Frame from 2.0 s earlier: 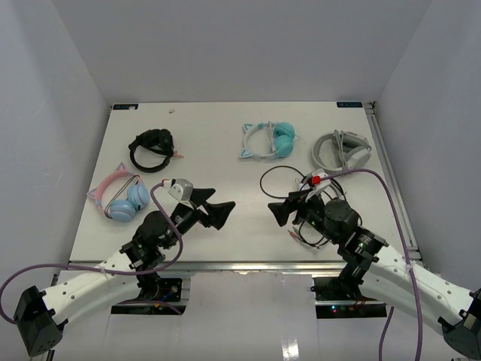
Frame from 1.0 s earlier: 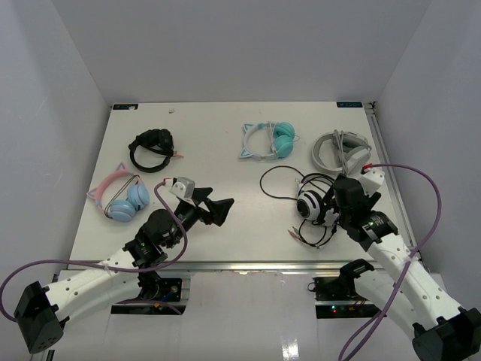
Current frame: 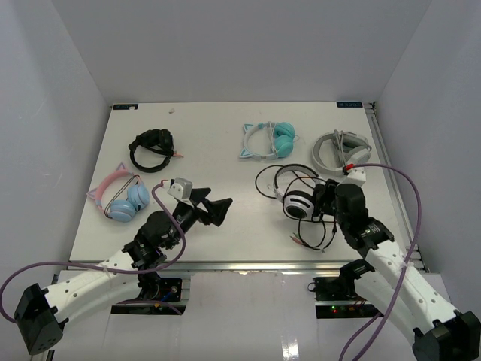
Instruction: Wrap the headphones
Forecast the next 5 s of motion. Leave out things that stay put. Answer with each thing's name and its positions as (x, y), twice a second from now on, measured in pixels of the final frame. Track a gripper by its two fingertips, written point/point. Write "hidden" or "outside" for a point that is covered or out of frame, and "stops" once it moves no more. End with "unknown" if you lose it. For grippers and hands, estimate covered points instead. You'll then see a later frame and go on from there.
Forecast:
white and black wired headphones: (299, 193) (282, 175) (277, 186) (273, 191) (272, 192) (268, 192) (253, 178) (233, 144) (233, 150) (231, 150) (213, 130)
robot's left gripper: (211, 189)/(231, 199) (214, 188)/(231, 198) (241, 172)/(254, 182) (239, 172)/(256, 177) (228, 176)/(248, 182) (239, 185)/(242, 186) (203, 157)/(206, 158) (191, 131)/(194, 131) (195, 137)/(198, 137) (191, 144)/(194, 144) (179, 142)/(182, 142)
robot's right gripper: (318, 195)/(329, 197) (302, 173)/(313, 167) (294, 181)/(304, 174) (290, 185)/(299, 178) (289, 186)/(298, 179) (285, 188)/(294, 181) (286, 169)/(308, 157) (269, 195)/(283, 176) (243, 215)/(250, 192) (250, 181)/(250, 181) (307, 125)/(308, 125)

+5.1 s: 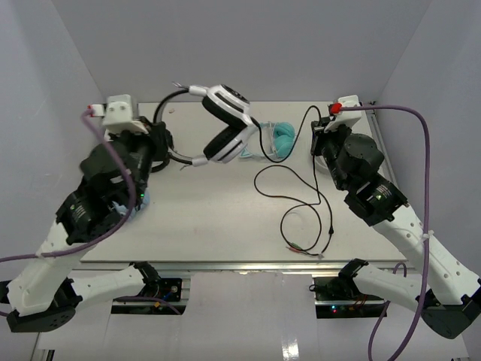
white and black wired headphones: (208, 125) (147, 116) (129, 108) (149, 121) (177, 139) (225, 168) (235, 177) (236, 181) (236, 185) stops
robot's left gripper: (160, 123)/(163, 122) (79, 103)/(82, 101) (85, 110)/(89, 109) (103, 120)/(107, 118) (128, 129)/(131, 128) (191, 155)/(194, 156) (193, 161)/(196, 162) (198, 168)/(201, 169) (199, 173)/(202, 173) (202, 175)/(204, 175) (200, 173)/(208, 175)
robot's right gripper: (313, 122)/(314, 122) (324, 81)/(324, 81) (314, 76)/(314, 76) (282, 149)/(301, 143) (280, 170)/(296, 161) (271, 194)/(285, 175) (275, 181)/(293, 160) (252, 166)/(271, 147) (239, 175)/(260, 157) (251, 174)/(260, 166) (252, 177)/(262, 169)

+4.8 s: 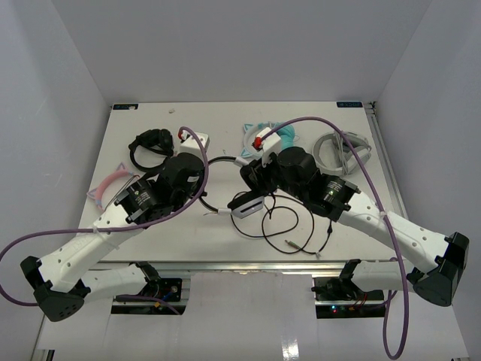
white and black wired headphones: (238, 187) (240, 189) (242, 190) (242, 190) (242, 190) (242, 190) (236, 190) (212, 158) (203, 156) (208, 162) (210, 161)
robot's left gripper: (201, 176)/(204, 177) (202, 171)/(211, 173) (201, 176)/(211, 179) (203, 179)/(209, 181) (205, 180)/(211, 182) (205, 182)/(210, 183) (205, 182)/(206, 182) (177, 161)/(177, 161) (156, 152)/(156, 152) (170, 158)/(170, 158) (176, 156)/(177, 156)
robot's right gripper: (250, 175)/(260, 167) (252, 179)/(262, 171) (253, 178)/(263, 170) (254, 178)/(264, 170) (254, 179)/(264, 171) (254, 179)/(263, 171) (247, 181)/(268, 164) (275, 174)/(298, 153) (254, 196)/(270, 168) (234, 204)/(244, 176) (230, 208)/(238, 184)

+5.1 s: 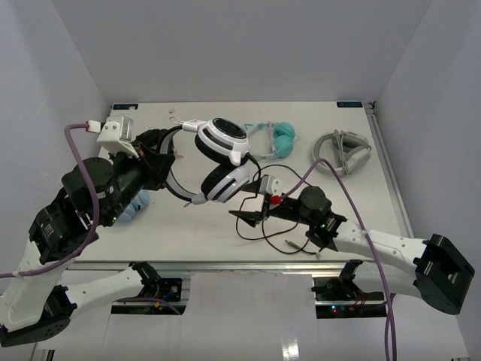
white and black wired headphones: (209, 160) (203, 167) (204, 184) (233, 233) (240, 242) (236, 233) (231, 216) (229, 200) (228, 186) (225, 172) (223, 164)
robot's left gripper: (173, 155)/(173, 155) (166, 154)/(166, 154) (179, 170)/(179, 170) (217, 206)/(218, 206) (222, 216)/(223, 216) (210, 213)/(210, 213) (198, 203)/(198, 203) (195, 192)/(195, 192) (194, 183)/(194, 183) (190, 173)/(190, 173) (190, 170)/(190, 170)
robot's right gripper: (229, 210)/(234, 188) (226, 208)/(228, 199) (230, 208)/(230, 208) (231, 199)/(231, 199) (237, 168)/(237, 168) (246, 162)/(246, 162) (244, 181)/(244, 181) (231, 201)/(231, 201) (223, 204)/(223, 203) (217, 214)/(217, 213) (228, 221)/(228, 221)

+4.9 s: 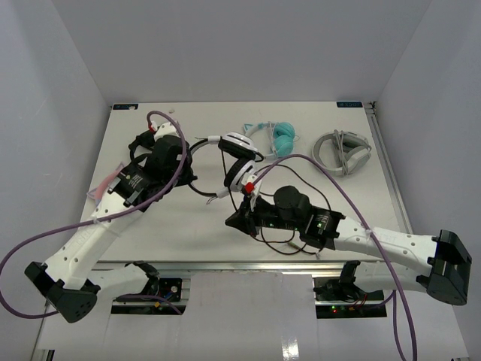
white and black wired headphones: (224, 165) (218, 162) (216, 165) (211, 167) (215, 187) (219, 210) (222, 227) (226, 220) (226, 212) (224, 198) (222, 184)
robot's left gripper: (190, 170)/(190, 170) (184, 168)/(184, 168) (183, 172)/(183, 172) (180, 173)/(181, 173) (185, 182)/(185, 182) (195, 196)/(195, 196) (199, 208)/(199, 208) (201, 205)/(201, 205) (199, 199)/(199, 199) (192, 189)/(192, 189) (188, 181)/(188, 181)
robot's right gripper: (225, 222)/(225, 222) (228, 219)/(228, 218) (232, 213)/(232, 213) (233, 220)/(234, 220) (241, 209)/(241, 209) (246, 196)/(247, 196) (248, 176)/(248, 176) (253, 171)/(253, 171) (254, 157)/(254, 157) (246, 169)/(246, 169) (231, 181)/(231, 181)

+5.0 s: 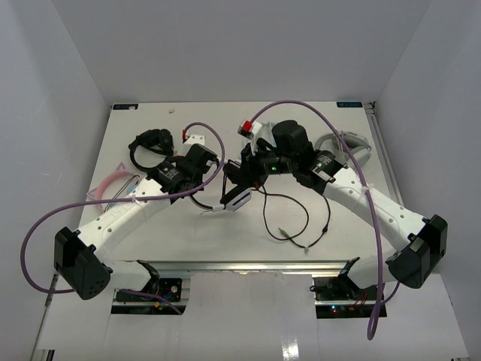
white and black wired headphones: (222, 185) (219, 172) (218, 163) (212, 156) (208, 158) (211, 179) (217, 200) (224, 212) (230, 222) (229, 221) (226, 204)
robot's left gripper: (188, 181)/(188, 181) (185, 174)/(186, 174) (183, 172)/(183, 172) (180, 168)/(180, 168) (177, 173)/(177, 172) (188, 184)/(188, 184) (198, 201)/(198, 201) (199, 206)/(199, 206) (206, 214)/(206, 214) (202, 214)/(202, 214) (195, 200)/(195, 200)
robot's right gripper: (231, 181)/(231, 181) (229, 206)/(229, 206) (226, 223)/(226, 223) (234, 225)/(234, 225) (235, 222)/(235, 222) (240, 215)/(240, 215) (244, 208)/(245, 207) (255, 194)/(255, 194) (264, 177)/(265, 176) (269, 157)/(270, 156) (255, 155)/(255, 155)

